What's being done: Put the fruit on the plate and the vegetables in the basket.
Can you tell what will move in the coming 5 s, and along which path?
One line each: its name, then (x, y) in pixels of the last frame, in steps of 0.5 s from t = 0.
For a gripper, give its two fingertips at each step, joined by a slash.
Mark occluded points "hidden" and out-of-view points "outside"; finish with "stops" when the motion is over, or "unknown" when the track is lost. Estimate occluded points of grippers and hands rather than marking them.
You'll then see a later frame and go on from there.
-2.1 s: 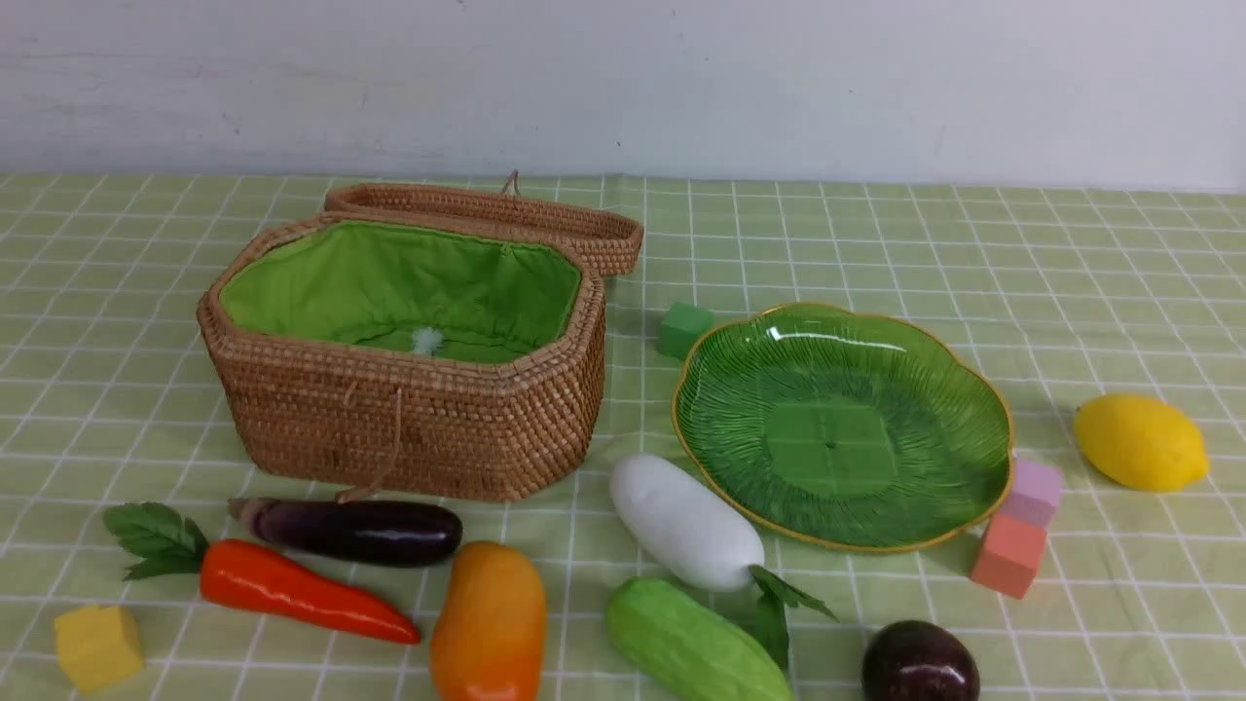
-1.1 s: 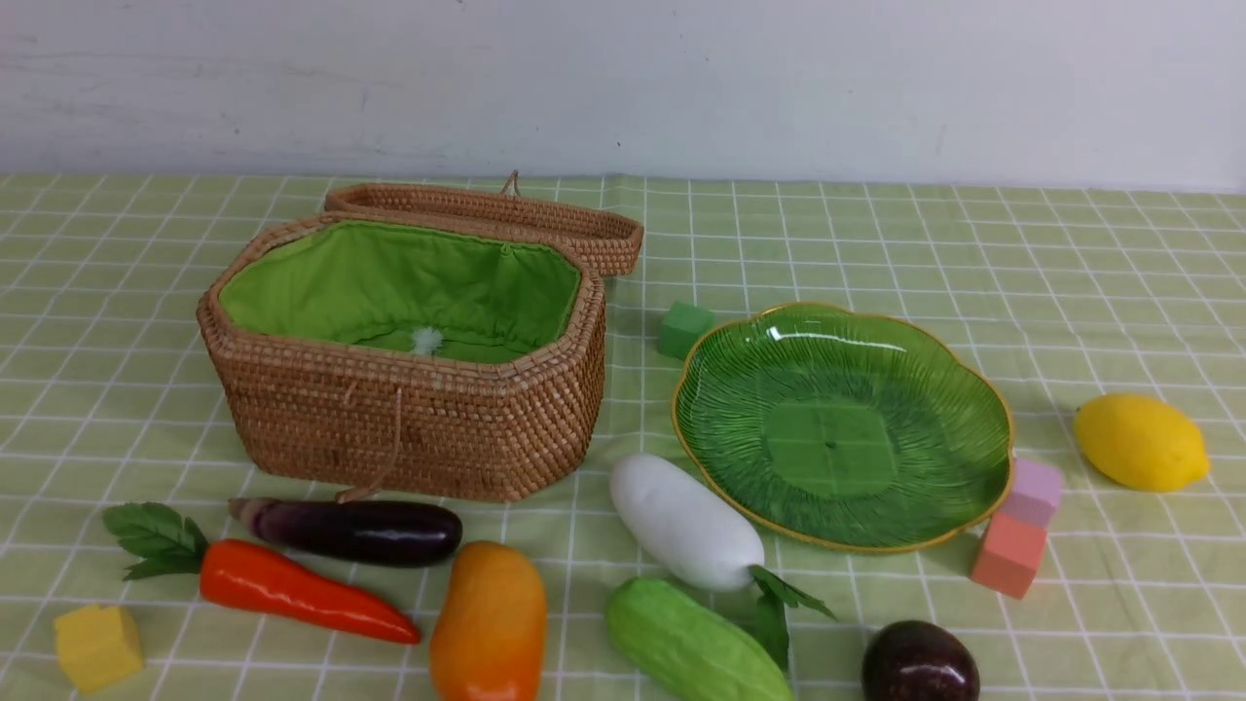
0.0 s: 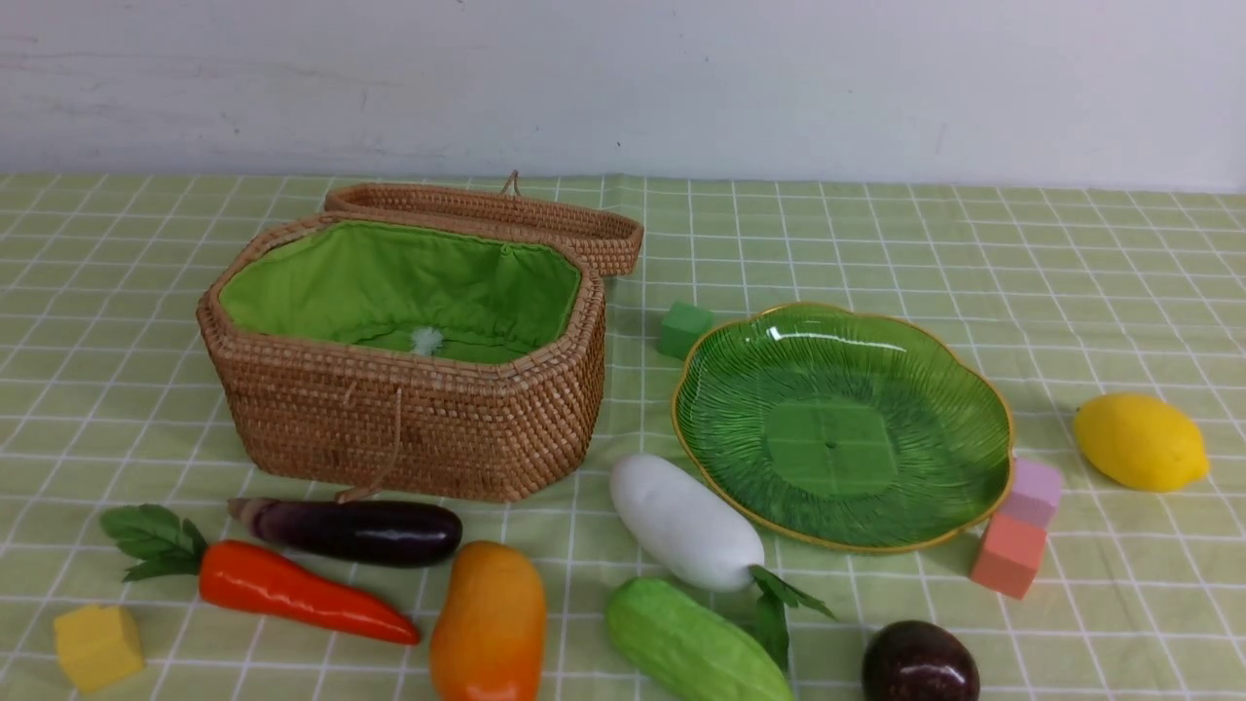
yellow lemon: (1141, 442) (1141, 442) (1141, 442) (1141, 442) (1141, 442) (1141, 442) (1141, 442) (1141, 442) (1119, 405) (1085, 348) (1052, 292)
robot's right gripper: outside outside outside outside outside outside (1201, 402)/outside (1143, 461)/(1213, 415) (1109, 487)/(1166, 451) (1091, 482)/(1149, 455) (1054, 369)/(1116, 337)

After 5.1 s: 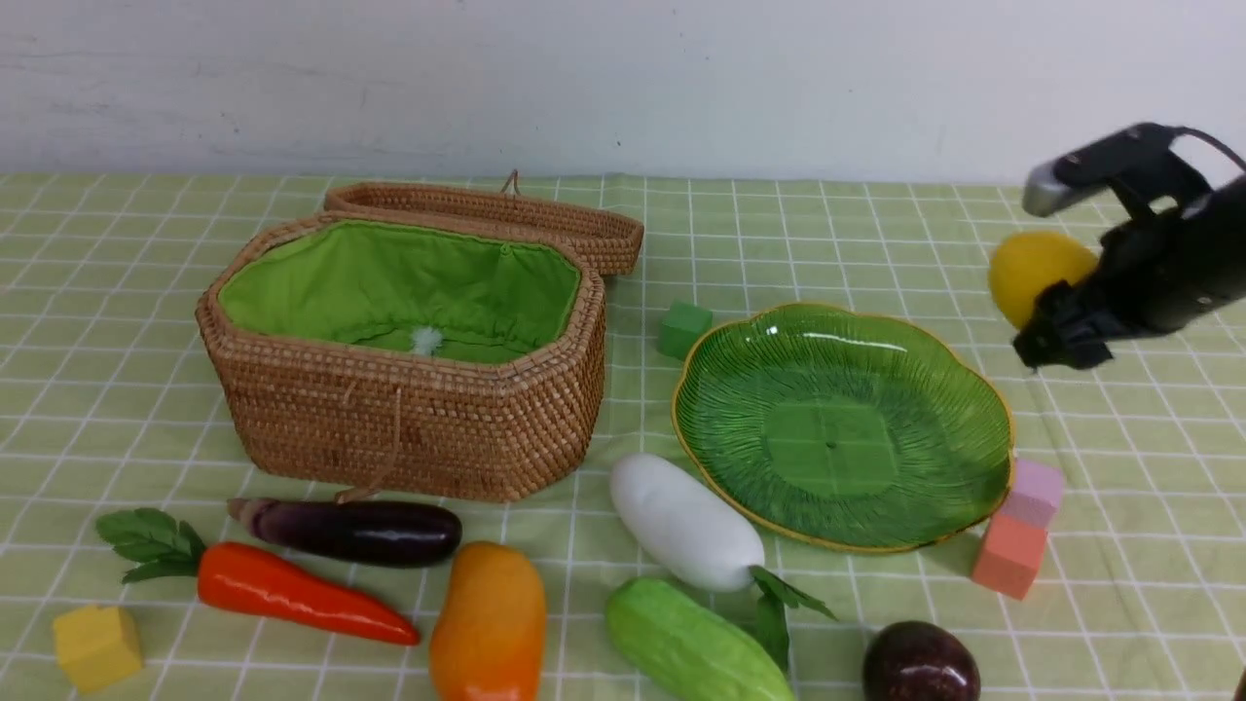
yellow lemon: (1047, 284) (830, 340) (757, 430) (817, 457) (874, 491) (865, 449) (840, 448) (825, 449) (829, 462) (836, 474) (838, 470)
dark purple round fruit: (921, 674) (921, 674) (921, 674) (921, 674) (921, 674) (923, 672) (920, 650) (916, 627) (927, 638) (917, 622) (946, 608)
robot's right gripper: (1022, 352)/(1083, 318) (801, 372)/(864, 346) (798, 396)/(873, 375) (914, 374)/(998, 350) (1023, 657)/(1122, 637) (888, 675)/(979, 673) (883, 698)/(965, 696) (924, 694)/(958, 693) (882, 630)/(989, 654) (871, 604)/(968, 619) (870, 608)/(959, 614)

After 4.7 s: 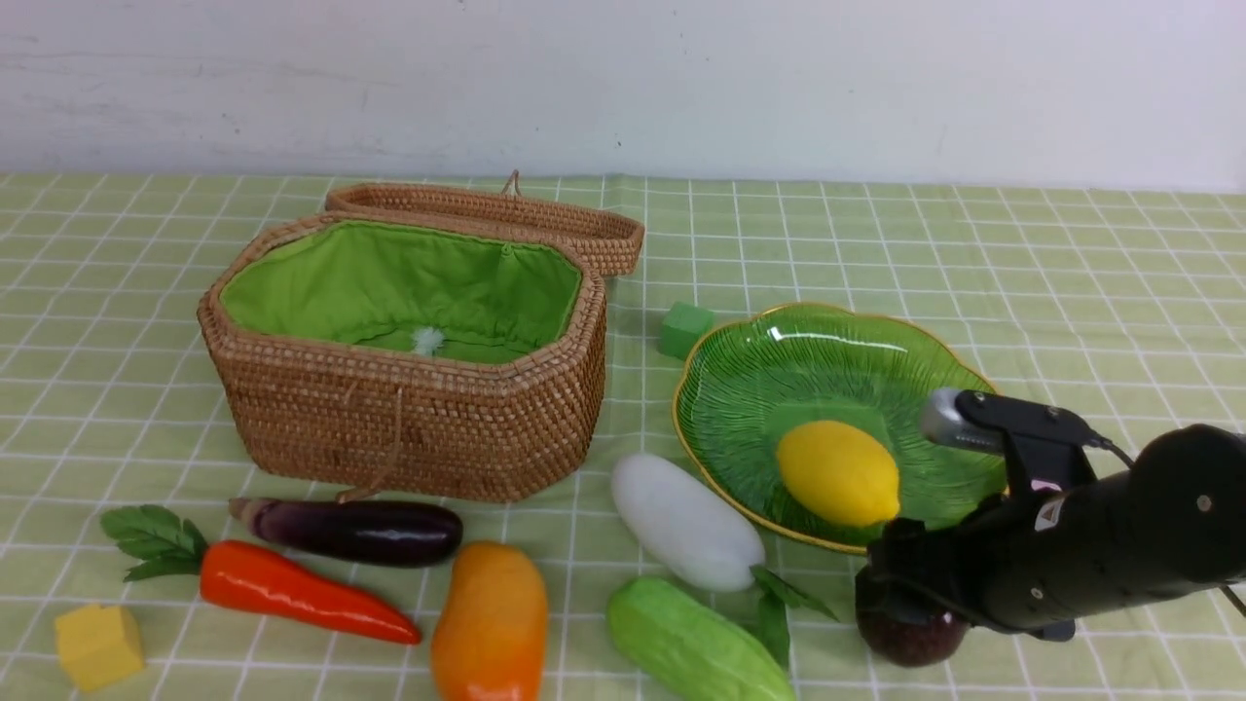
yellow lemon: (839, 473) (838, 468) (839, 465) (825, 456) (804, 451) (820, 454) (804, 449) (808, 449) (814, 452) stops
dark purple round fruit: (911, 611) (970, 606) (936, 461) (884, 411) (896, 409) (905, 406) (837, 481) (578, 555) (691, 474) (907, 356) (884, 407)
robot's right gripper: (869, 603)/(959, 612) (898, 635)/(989, 631) (897, 425)/(986, 403) (832, 399)/(914, 397) (852, 406)/(939, 401) (858, 391)/(946, 387) (822, 448)/(909, 410) (505, 558)/(608, 515) (526, 474)/(628, 457) (857, 346)/(953, 348) (889, 354)/(988, 359)

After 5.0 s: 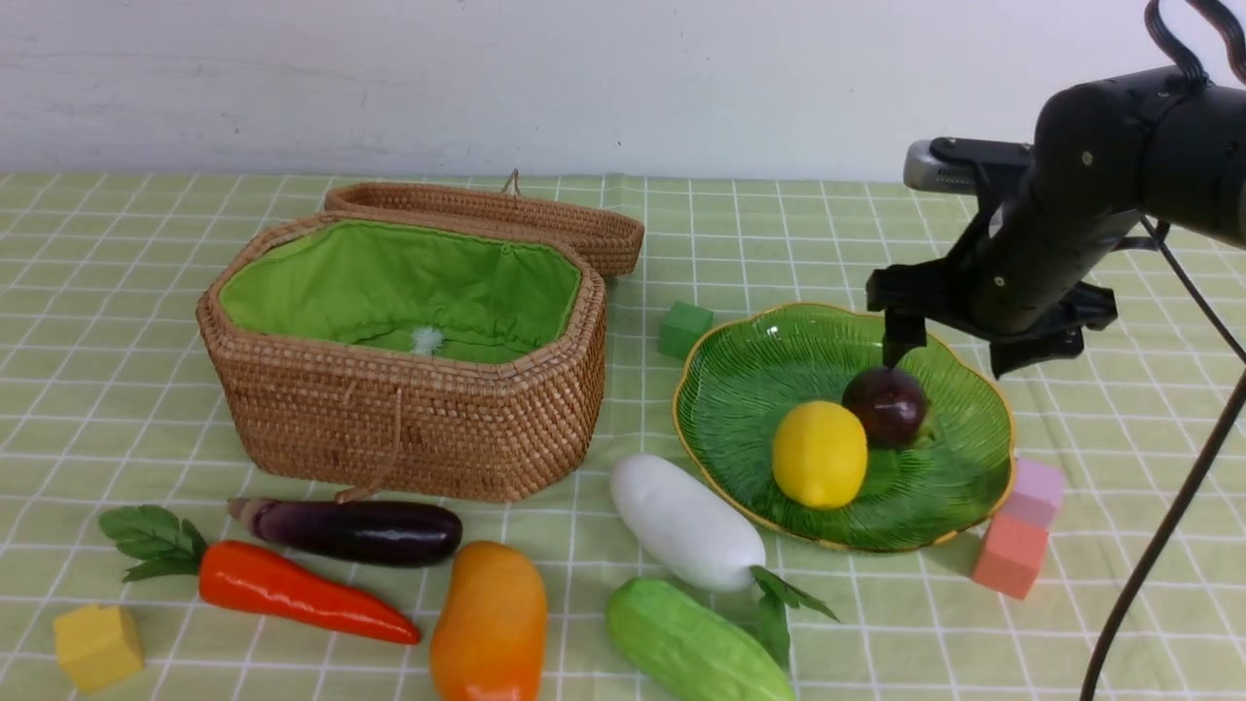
yellow lemon: (820, 454) (818, 456) (818, 456) (818, 456) (818, 456) (818, 456) (818, 456) (821, 471) (818, 477) stops
dark purple round fruit: (884, 407) (890, 421) (892, 419) hidden hidden (896, 419) (896, 419) (899, 419) stops
orange mango: (489, 629) (489, 629) (489, 629) (509, 633) (537, 559) (694, 386) (812, 366) (810, 382) (797, 384) (785, 386) (777, 389)
robot's right gripper: (889, 354)/(988, 359) (728, 380)/(740, 380) (523, 526)/(621, 512) (456, 608)/(558, 605) (452, 628)/(540, 616) (635, 312)/(717, 313) (779, 348)/(853, 363) (775, 346)/(863, 364) (841, 282)/(907, 288) (1091, 154)/(1091, 154) outside

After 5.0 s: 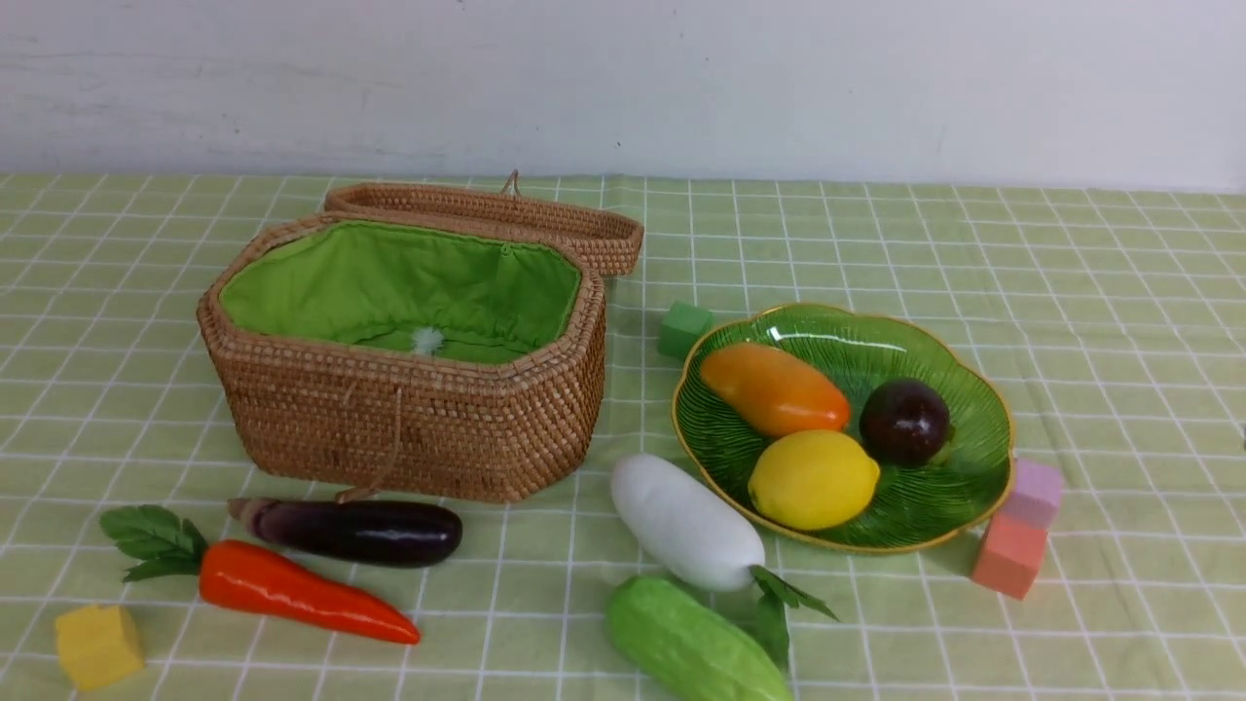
green cucumber: (699, 650) (699, 650) (699, 650) (699, 650) (699, 650) (699, 650) (699, 650) (626, 515) (435, 138) (428, 249) (409, 298)
robot's right gripper: outside outside outside outside outside/(944, 655) (667, 624)/(727, 556) (673, 690)/(732, 624) (598, 593)/(652, 550) (397, 166)/(465, 143) (405, 286)/(484, 250) (597, 334)/(661, 295)

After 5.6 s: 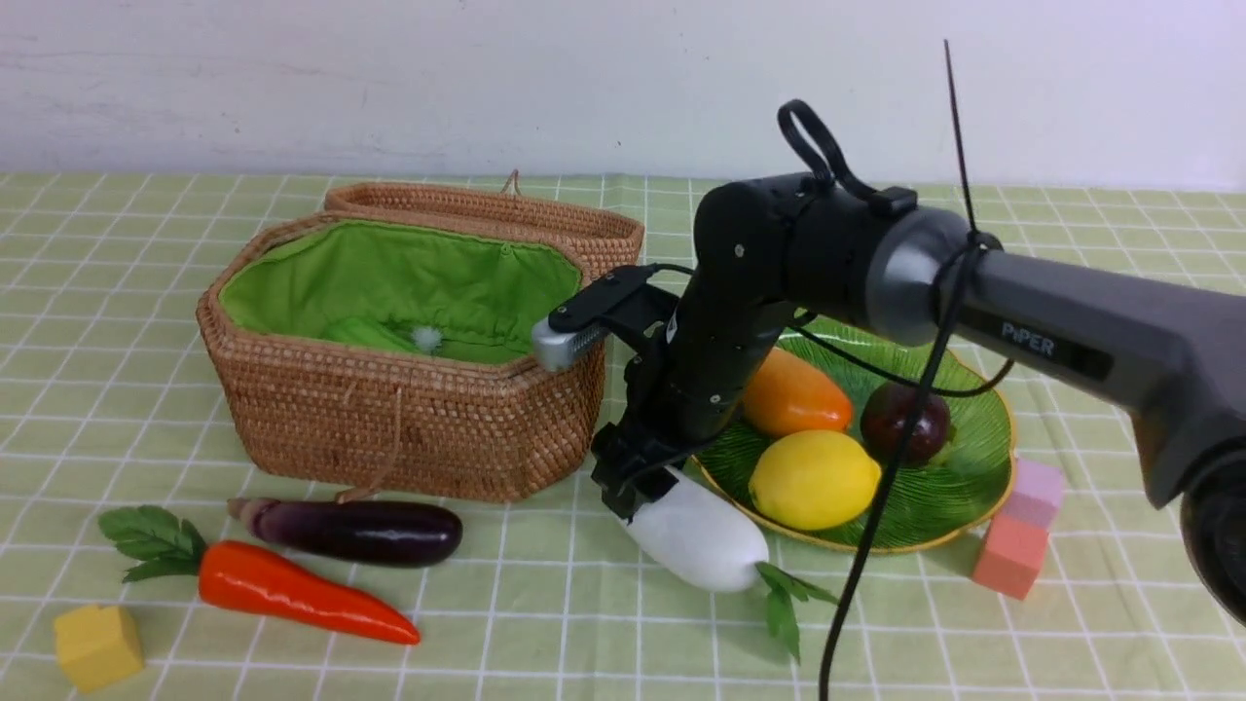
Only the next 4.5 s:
white radish with leaves: (701, 535) (690, 527) (452, 211) (423, 179) (443, 311) (446, 341) stops
robot's right gripper: (617, 505)/(663, 458) (619, 526)/(661, 482) (336, 140)/(399, 122) (390, 106)/(459, 85) (342, 37)/(434, 12) (606, 236)/(606, 236) outside outside outside outside

